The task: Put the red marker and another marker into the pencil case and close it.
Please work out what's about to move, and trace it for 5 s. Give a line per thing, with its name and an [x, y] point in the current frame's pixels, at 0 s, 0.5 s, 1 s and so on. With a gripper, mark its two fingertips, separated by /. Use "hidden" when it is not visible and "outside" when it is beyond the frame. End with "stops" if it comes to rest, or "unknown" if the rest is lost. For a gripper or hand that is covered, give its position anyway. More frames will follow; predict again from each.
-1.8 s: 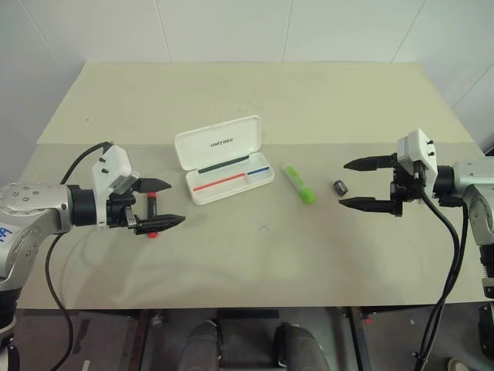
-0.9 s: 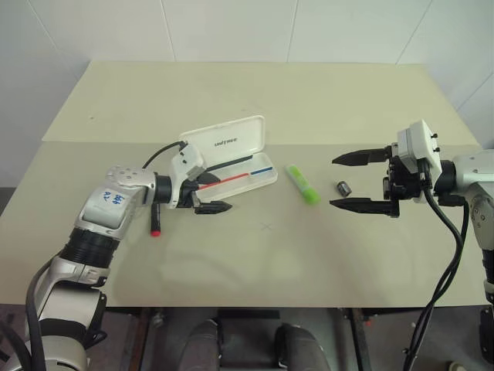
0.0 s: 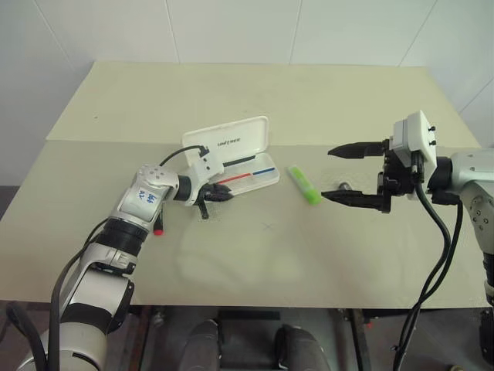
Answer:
white pencil case: [228, 160] [257, 184] [263, 205] [263, 212] stops
red and black marker: [157, 210] [157, 210] [157, 210] [157, 210] [157, 210] [157, 210] [157, 210] [159, 210] [158, 205] [202, 219] [238, 228]
left gripper: [231, 190]/[234, 196] [247, 217]/[250, 225] [251, 239]/[253, 246] [252, 241]/[256, 263] [247, 237]/[252, 275] [165, 181]/[186, 214] [132, 181]/[165, 196] [152, 204]/[175, 208] [158, 195]/[169, 198] [211, 212]/[215, 220] [252, 223]/[253, 240]
right gripper: [327, 153]/[321, 193] [327, 153]/[321, 194] [331, 160]/[325, 200] [334, 161]/[328, 201] [337, 161]/[331, 199] [334, 160]/[330, 200] [314, 160]/[315, 206] [299, 160]/[302, 212] [299, 158]/[300, 211] [312, 159]/[311, 208] [323, 160]/[320, 207]

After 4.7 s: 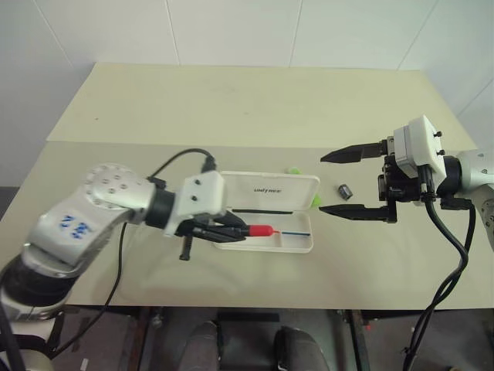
red and black marker: [232, 230] [241, 227] [250, 223] [256, 221] [252, 224] stops
green highlighter: [303, 185] [303, 185] [303, 185] [303, 185] [303, 185] [303, 185] [302, 186] [301, 186] [307, 175] [324, 147] [289, 169]
left gripper: [246, 226]/[246, 238] [255, 221]/[257, 241] [264, 215]/[268, 244] [273, 206]/[279, 243] [243, 151]/[261, 188] [239, 149]/[258, 185] [234, 148]/[253, 184] [233, 147]/[252, 183] [234, 143]/[252, 180] [228, 144]/[245, 183] [198, 162]/[207, 208]
right gripper: [320, 160]/[318, 208] [325, 160]/[322, 206] [331, 159]/[325, 205] [341, 164]/[332, 204] [338, 178]/[320, 204] [331, 183]/[313, 207] [322, 182]/[306, 204] [317, 182]/[302, 202] [318, 179]/[312, 188] [334, 151]/[325, 161] [306, 167]/[301, 189]

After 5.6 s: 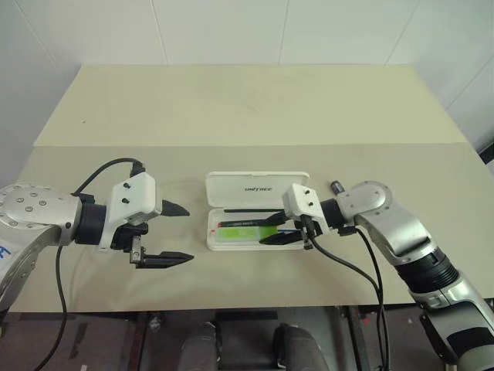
small dark pencil sharpener: [342, 189] [342, 189] [342, 189] [342, 189] [342, 189] [338, 184] [322, 200] [306, 219] [295, 229] [286, 235] [286, 235]
left gripper: [190, 214]/[194, 257] [194, 204]/[199, 248] [202, 192]/[208, 238] [217, 179]/[224, 225] [259, 161]/[271, 205] [263, 161]/[274, 205] [237, 193]/[241, 239] [222, 214]/[222, 261] [222, 216]/[223, 262] [217, 203]/[220, 249] [196, 148]/[204, 194]
right gripper: [259, 224]/[259, 241] [288, 203]/[282, 224] [325, 174]/[313, 198] [354, 154]/[337, 179] [353, 167]/[333, 187] [341, 175]/[331, 186] [320, 194]/[318, 205] [304, 212]/[303, 227] [292, 222]/[293, 240] [295, 211]/[298, 242] [340, 161]/[339, 197]

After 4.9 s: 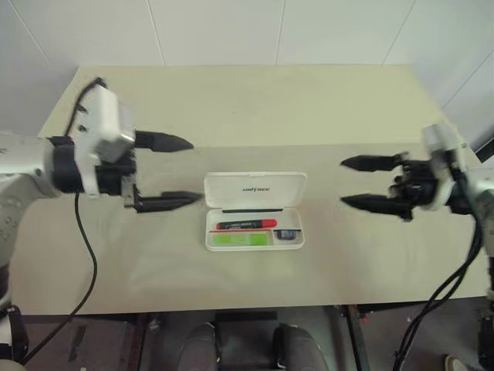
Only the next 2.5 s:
white pencil case: [262, 211] [262, 211] [262, 211] [254, 215] [255, 228] [253, 230]
left gripper: [194, 147]/[203, 196] [203, 153]/[208, 183] [212, 160]/[213, 171] [225, 179]/[224, 182] [231, 219]/[231, 222] [237, 214]/[237, 218]
right gripper: [340, 163]/[340, 199] [340, 153]/[337, 193] [340, 143]/[334, 187] [338, 142]/[331, 187] [338, 153]/[330, 195] [332, 158]/[326, 198]

